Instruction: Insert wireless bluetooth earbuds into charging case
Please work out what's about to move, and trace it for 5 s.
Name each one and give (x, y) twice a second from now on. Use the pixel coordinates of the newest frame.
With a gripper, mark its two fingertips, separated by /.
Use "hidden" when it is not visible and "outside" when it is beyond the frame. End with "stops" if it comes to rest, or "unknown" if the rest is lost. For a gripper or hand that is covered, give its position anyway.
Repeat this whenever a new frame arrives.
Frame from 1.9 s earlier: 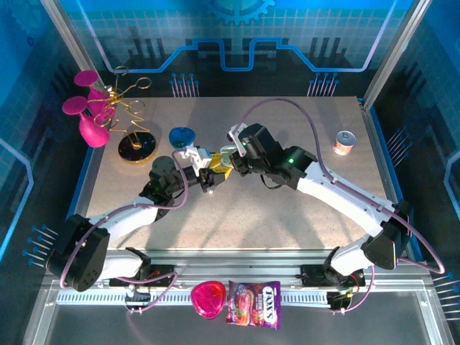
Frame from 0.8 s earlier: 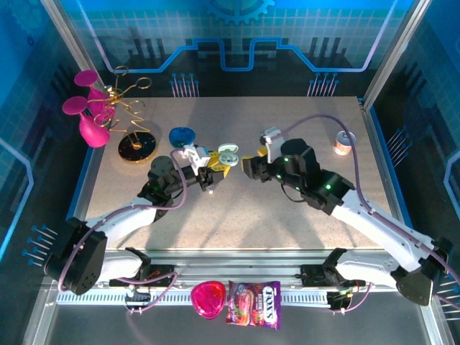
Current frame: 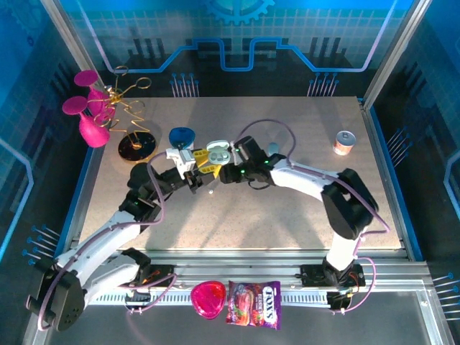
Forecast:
small white wireless earbud: (211, 191) (211, 191) (211, 192) hidden (213, 198) hidden hidden (213, 202) hidden hidden (225, 218)
right gripper: (221, 178)/(231, 170) (208, 189)/(216, 180) (208, 193)/(216, 184) (212, 197)/(220, 189) (213, 199)/(220, 191) (212, 201)/(221, 196) (211, 203)/(220, 197) (208, 205)/(217, 201) (210, 212)/(220, 211) (216, 215)/(227, 215) (221, 215)/(232, 215)

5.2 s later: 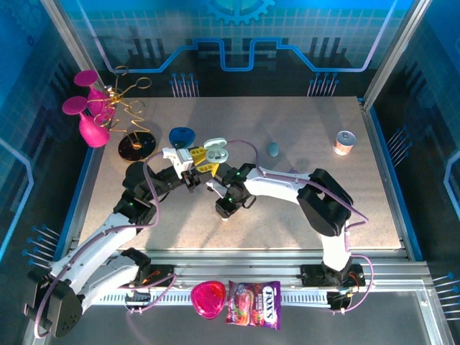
right gripper: (223, 215)/(233, 215) (218, 216)/(229, 216) (214, 221)/(225, 221) (218, 223)/(229, 222) (221, 222)/(231, 221) (224, 221)/(234, 220) (227, 221)/(236, 219) (229, 222)/(234, 220) (230, 222)/(233, 220) (231, 221)/(234, 220) (248, 198)/(251, 196)

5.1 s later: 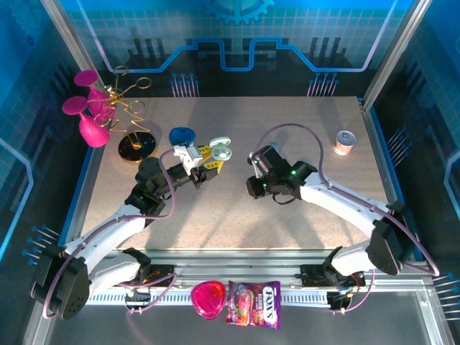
mint green earbud charging case: (221, 149) (224, 150) (224, 150) (224, 151) hidden hidden (225, 152) (227, 155) stops
small white wireless earbud: (217, 152) (221, 153) (221, 154) hidden hidden hidden hidden (224, 158) (224, 160) hidden hidden
right gripper: (252, 192)/(255, 190) (244, 165)/(246, 162) (229, 156)/(231, 154) (226, 155)/(228, 153) (225, 156)/(228, 154) (223, 158)/(228, 153) (222, 157)/(228, 152) (230, 148)/(233, 145) (230, 153)/(232, 150) (231, 157)/(233, 155) (227, 156)/(230, 159)

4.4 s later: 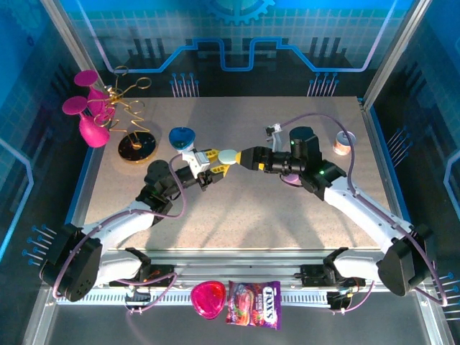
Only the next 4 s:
mint green earbud charging case: (229, 157) (229, 158) (229, 158) (244, 172) (257, 184) (262, 187) stops
left gripper: (224, 152)/(231, 165) (224, 152)/(231, 165) (224, 152)/(231, 165) (224, 164)/(234, 186) (221, 172)/(233, 199) (208, 166)/(221, 185) (184, 160)/(191, 166) (175, 162)/(178, 165) (175, 159)/(178, 161)
right gripper: (232, 157)/(234, 155) (228, 156)/(231, 158) (224, 155)/(228, 162) (239, 170)/(245, 175) (254, 179)/(260, 185) (265, 171)/(269, 176) (291, 165)/(294, 167) (293, 167)/(297, 166) (294, 163)/(298, 162)

